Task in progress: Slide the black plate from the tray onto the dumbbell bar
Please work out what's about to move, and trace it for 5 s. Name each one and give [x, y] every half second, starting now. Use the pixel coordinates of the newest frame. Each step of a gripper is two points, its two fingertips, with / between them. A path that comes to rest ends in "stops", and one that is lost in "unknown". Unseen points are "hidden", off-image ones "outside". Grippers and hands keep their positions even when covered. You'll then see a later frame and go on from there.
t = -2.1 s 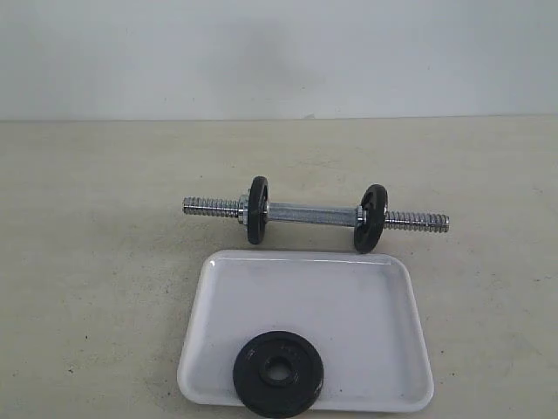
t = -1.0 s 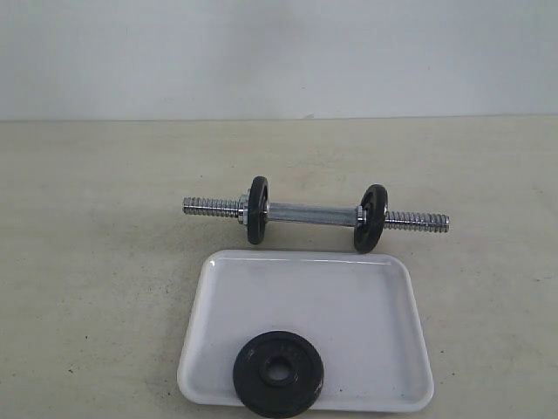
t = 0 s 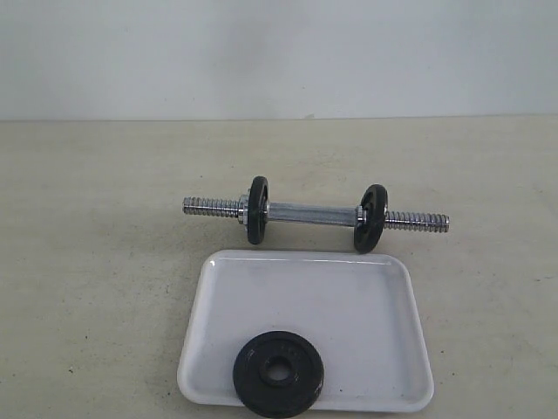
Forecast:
robot's left gripper: outside outside outside outside outside outside [77, 53]/[123, 70] [130, 84]/[166, 143] outside/[239, 109] [299, 117]/[303, 204] [306, 154]/[302, 227]
robot's right gripper: outside outside outside outside outside outside outside outside outside outside [514, 147]/outside

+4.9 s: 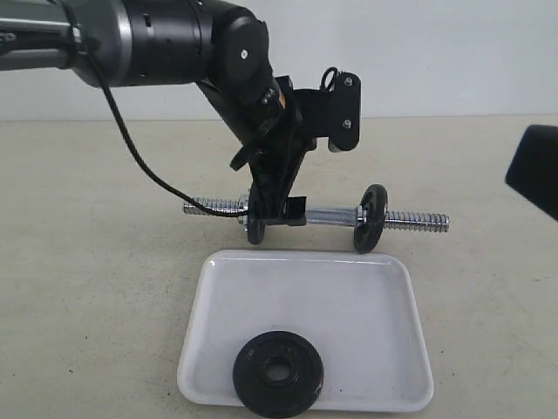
robot's left gripper: [303, 147]/[299, 223] [330, 166]/[328, 236] [342, 178]/[341, 247] [349, 165]/[349, 235] [346, 182]/[345, 250] [349, 175]/[349, 243] [349, 175]/[349, 243] [351, 170]/[351, 239] [349, 174]/[349, 242] [343, 179]/[343, 247] [329, 179]/[333, 245]
robot's right gripper: [515, 145]/outside [513, 150]/outside [511, 157]/outside stops

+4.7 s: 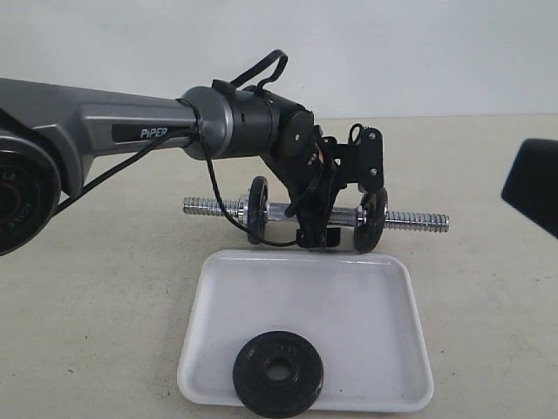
chrome dumbbell bar with two plates: [315, 215] [315, 215] [315, 215] [314, 212] [312, 209] [309, 212] [292, 202] [283, 190] [268, 187] [214, 201] [192, 229]
robot's left gripper: [332, 178]/[333, 245] [331, 181]/[337, 246] [334, 180]/[342, 245] [340, 212]/[343, 235] [341, 214]/[343, 230] [341, 212]/[343, 229] [328, 215]/[331, 232] [268, 211]/[270, 225] [304, 174]/[306, 189] [238, 180]/[240, 197] [222, 223]/[225, 241]
robot's right gripper: [510, 159]/outside [510, 161]/outside [510, 162]/outside [509, 163]/outside [508, 166]/outside [507, 172]/outside [472, 233]/[552, 132] [473, 230]/[554, 131] [466, 255]/[540, 143] stops

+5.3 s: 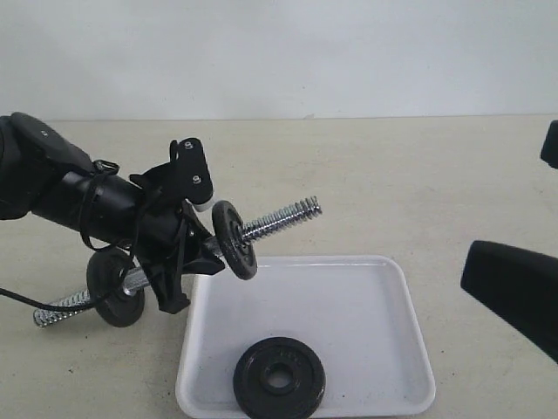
chrome dumbbell bar with two plates: [176, 263] [162, 263] [163, 252] [163, 251] [163, 251] [163, 251] [163, 250] stops
robot's left gripper: [216, 244]/[220, 262] [199, 240]/[205, 259] [196, 228]/[203, 249] [197, 227]/[204, 248] [197, 226]/[204, 246] stops
robot's right gripper: [465, 256]/[540, 144] [469, 244]/[539, 135] [523, 248]/[514, 134] outside/[508, 139] [419, 271]/[447, 183] [375, 204]/[434, 184] [397, 205]/[440, 73] [386, 248]/[374, 118] [351, 259]/[418, 187] [315, 368]/[400, 322] [277, 365]/[356, 318]

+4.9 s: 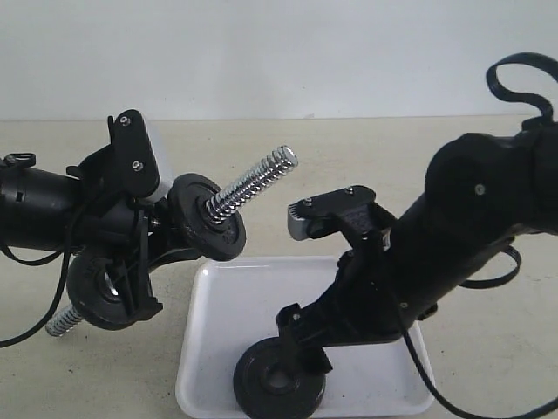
chrome dumbbell bar with two plates: [162, 247] [158, 244] [126, 224] stops
black weight plate: [279, 380] [279, 380] [279, 380] [279, 380] [279, 380] [279, 380] [295, 360] [302, 352] stops
robot's left gripper: [195, 223]/[202, 244] [189, 218]/[196, 239] [150, 195]/[160, 213] stops
robot's right gripper: [288, 372]/[369, 329] [251, 379]/[330, 314] [231, 381]/[312, 322] [237, 399]/[316, 339] [241, 406]/[321, 349] [238, 398]/[321, 345] [252, 394]/[333, 340] [255, 371]/[332, 316] [270, 383]/[347, 330] [266, 383]/[344, 334] [255, 377]/[334, 330]

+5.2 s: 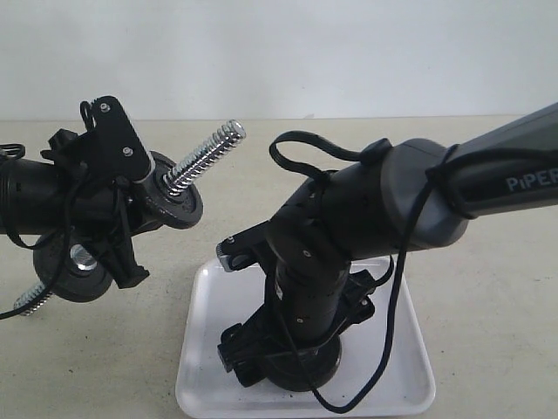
chrome dumbbell bar with two plates: [126, 224] [126, 224] [126, 224] [126, 224] [126, 224] [126, 224] [126, 224] [124, 223] [121, 223] [109, 222] [106, 221]
black weight plate: [298, 352] [298, 352] [298, 352] [297, 351] [296, 351] [295, 347] [293, 329] [317, 297] [350, 258] [367, 260] [357, 252]
robot's left gripper: [150, 195]/[160, 213] [150, 195]/[160, 213] [150, 195]/[160, 213] [150, 195]/[160, 213] [150, 195]/[160, 213] [150, 195]/[160, 213] [150, 195]/[160, 213] [147, 193]/[157, 212] [144, 193]/[155, 211] [130, 189]/[142, 207] [125, 188]/[139, 205]
robot's right gripper: [257, 378]/[335, 330] [261, 383]/[341, 336] [265, 387]/[346, 340] [265, 387]/[346, 340] [269, 383]/[341, 342] [269, 378]/[337, 338] [269, 360]/[331, 314] [294, 330]/[353, 278] [320, 285]/[383, 238] [343, 283]/[404, 247] [321, 257]/[374, 246]

